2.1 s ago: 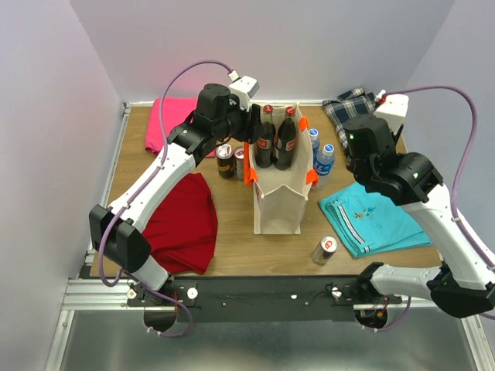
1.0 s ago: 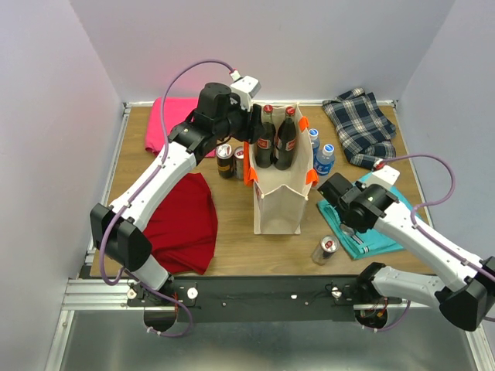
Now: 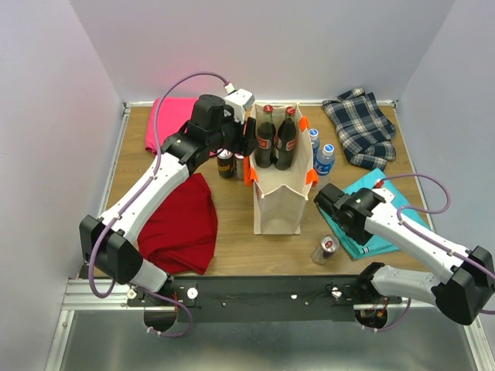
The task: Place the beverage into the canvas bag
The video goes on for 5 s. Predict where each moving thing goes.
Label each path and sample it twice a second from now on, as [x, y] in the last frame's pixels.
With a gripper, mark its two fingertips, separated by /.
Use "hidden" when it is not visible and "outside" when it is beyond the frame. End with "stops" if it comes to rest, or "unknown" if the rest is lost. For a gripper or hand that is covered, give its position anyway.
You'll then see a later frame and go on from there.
black and yellow can: hidden hidden hidden hidden hidden hidden [344, 204] [346, 198] hidden hidden [352, 169]
robot's right gripper: [345, 221]/[363, 236] [344, 224]/[364, 242] [345, 220]/[364, 238] [344, 216]/[363, 234] [342, 218]/[359, 233] [343, 220]/[357, 232] [340, 195]/[354, 208] [342, 191]/[357, 204] [346, 182]/[361, 195] [351, 170]/[365, 184] [351, 163]/[364, 176]

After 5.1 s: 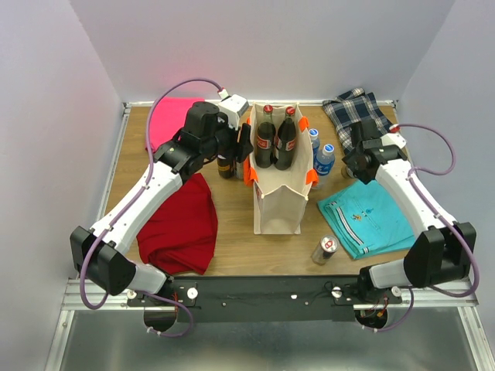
black and yellow can: [352, 169] [350, 166] [349, 160] [348, 154] [350, 142] [356, 117] [352, 100] [346, 96] [331, 94] [308, 108] [288, 132]
robot's left gripper: [238, 140]/[253, 148] [236, 139]/[252, 147] [236, 139]/[251, 147] [236, 139]/[252, 146] [236, 138]/[252, 145] [238, 133]/[253, 141] [242, 126]/[257, 134] [243, 126]/[259, 134] [239, 125]/[255, 133] stops
robot's right gripper: [351, 162]/[363, 176] [350, 159]/[362, 172] [350, 151]/[361, 164] [348, 144]/[360, 157] [351, 133]/[363, 145] [361, 113]/[375, 125] [358, 91]/[374, 102] [358, 85]/[375, 94] [347, 80]/[363, 87] [310, 92]/[326, 95] [288, 117]/[307, 117]

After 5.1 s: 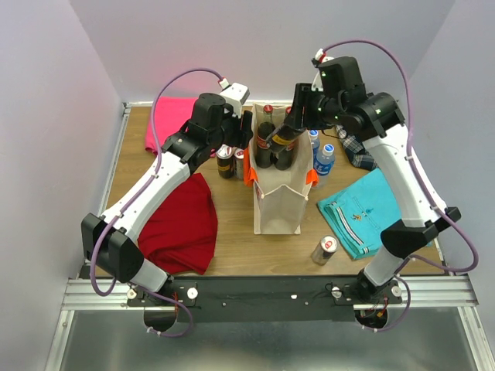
black and yellow can: [284, 137] [285, 149] [281, 149] [276, 150] [270, 157] [267, 160] stops
robot's left gripper: [236, 127]/[252, 133] [236, 129]/[251, 135] [240, 137]/[253, 143] [248, 148]/[253, 150] [249, 151]/[249, 151] [246, 152]/[246, 152] [244, 152]/[244, 152] stops
robot's right gripper: [286, 121]/[306, 121] [283, 135]/[302, 134] [274, 140]/[292, 140] [272, 141]/[290, 141] [264, 148]/[282, 147] [261, 152]/[279, 151] [259, 151]/[277, 150] [258, 151]/[275, 149] [258, 151]/[275, 149] [257, 151]/[276, 149] [254, 149]/[274, 148]

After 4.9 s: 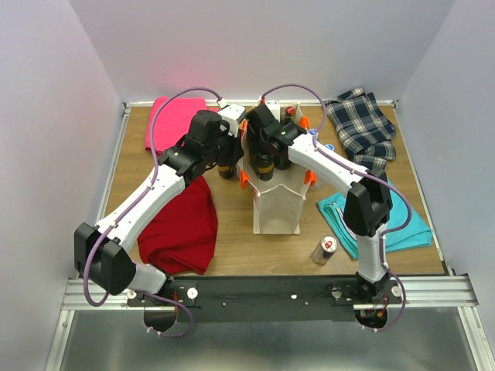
robot's right gripper: [254, 149]/[274, 148] [254, 149]/[275, 148] [256, 141]/[278, 141] [257, 134]/[279, 134] [275, 117]/[302, 120] [298, 131]/[327, 137] [323, 145]/[353, 154] [322, 148]/[348, 157] [320, 151]/[341, 157] [319, 151]/[337, 156] [322, 149]/[333, 152]

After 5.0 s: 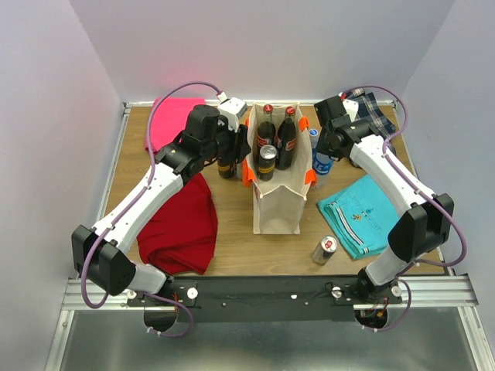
blue-label water bottle: [323, 166] [323, 165] [323, 163] [326, 154] [333, 139] [337, 130] [337, 120] [333, 109] [328, 103] [316, 107] [307, 121]
robot's left gripper: [239, 144]/[251, 149] [239, 144]/[250, 149] [239, 145]/[250, 151] [238, 152]/[249, 158] [240, 158]/[248, 163] [245, 161]/[246, 162] [250, 161]/[250, 161] stops
robot's right gripper: [322, 149]/[333, 152] [323, 149]/[334, 152] [323, 147]/[334, 150] [327, 136]/[339, 139] [339, 117]/[351, 120] [342, 110]/[355, 114] [347, 97]/[360, 101] [349, 83]/[362, 87] [347, 72]/[360, 75] [330, 78]/[343, 80] [307, 102]/[319, 104]

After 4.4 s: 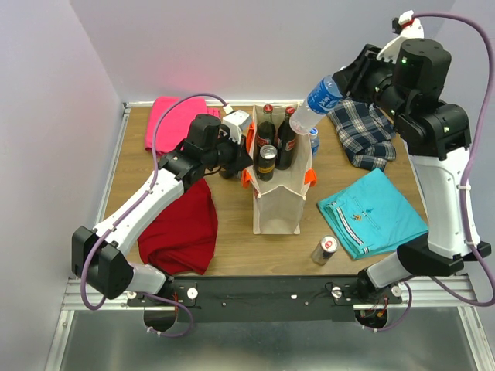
blue-label water bottle: [318, 104] [309, 119] [299, 133] [293, 143] [290, 149] [288, 154] [286, 159] [284, 162] stops
robot's right gripper: [334, 74]/[347, 76] [311, 99]/[323, 100] [291, 111]/[303, 111] [292, 119]/[305, 119] [291, 122]/[303, 122] [290, 127]/[301, 127] [285, 136]/[297, 136] [284, 142]/[295, 142] [283, 143]/[294, 143] [280, 142]/[295, 143] [278, 142]/[295, 143]

